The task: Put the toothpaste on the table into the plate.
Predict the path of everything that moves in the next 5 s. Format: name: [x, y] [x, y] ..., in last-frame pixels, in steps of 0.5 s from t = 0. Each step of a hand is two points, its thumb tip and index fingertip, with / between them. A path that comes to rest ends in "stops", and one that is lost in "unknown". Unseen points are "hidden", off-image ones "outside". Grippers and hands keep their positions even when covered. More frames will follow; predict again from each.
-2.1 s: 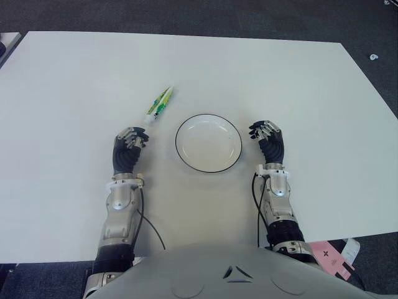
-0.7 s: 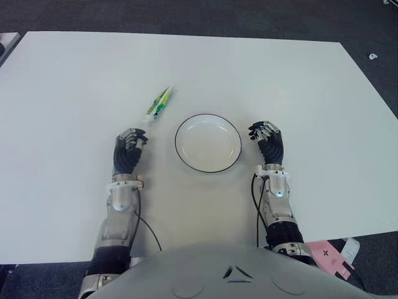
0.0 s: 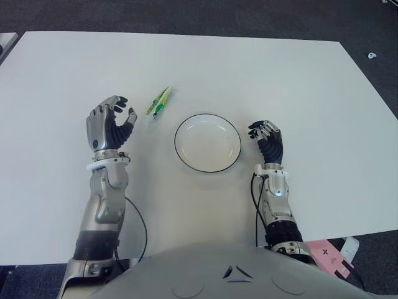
left robot hand: [131, 109]/[127, 100] [138, 94]/[129, 81] [145, 79]/[132, 63] [157, 81]/[146, 65] [166, 100]/[158, 88] [167, 104]/[162, 93] [168, 106]/[163, 94] [169, 108]/[163, 94] [171, 110]/[164, 95] [172, 113]/[164, 97] [174, 113]/[165, 99]

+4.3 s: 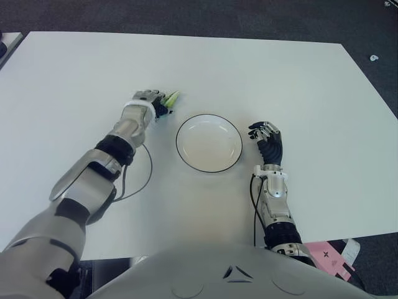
green toothpaste tube: [163, 107] [165, 108] [166, 110] [167, 111] [157, 111] [154, 112] [154, 112] [150, 112] [145, 115] [136, 122] [139, 121]
left robot hand: [172, 112]/[164, 96] [173, 113]/[165, 98] [175, 114]/[166, 100] [175, 114]/[166, 101] [168, 112]/[164, 104] [163, 111]/[163, 104] [163, 111]/[163, 103] [159, 111]/[158, 101] [154, 110]/[152, 101] [145, 115]/[143, 105] [149, 115]/[149, 105]

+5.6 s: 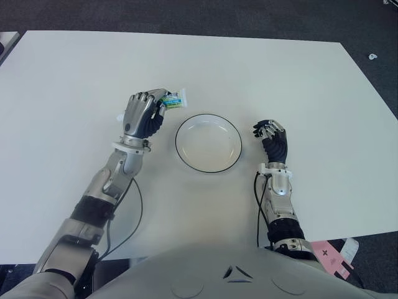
green toothpaste tube: [154, 106] [168, 104] [188, 111] [197, 123] [200, 131] [202, 132] [202, 136] [204, 138] [206, 139] stops
left robot hand: [163, 104]/[170, 93] [177, 105]/[188, 95] [196, 113]/[208, 107] [205, 127]/[215, 122] [208, 134]/[217, 131] [210, 136]/[220, 131] [211, 146]/[226, 130] [212, 148]/[228, 126] [213, 144]/[226, 120] [212, 136]/[221, 105] [204, 127]/[199, 86]

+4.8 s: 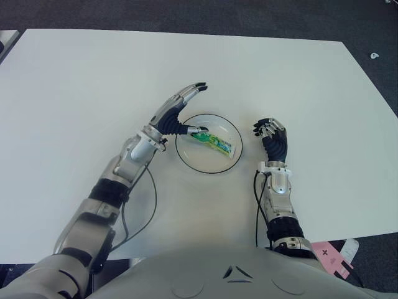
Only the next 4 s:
left robot hand: [208, 130]/[207, 87] [198, 122]/[188, 84] [185, 120]/[167, 93] [175, 124]/[155, 104] [168, 131]/[152, 116] [163, 132]/[151, 123] [160, 129]/[157, 124] [159, 128]/[164, 126] [160, 129]/[168, 128]

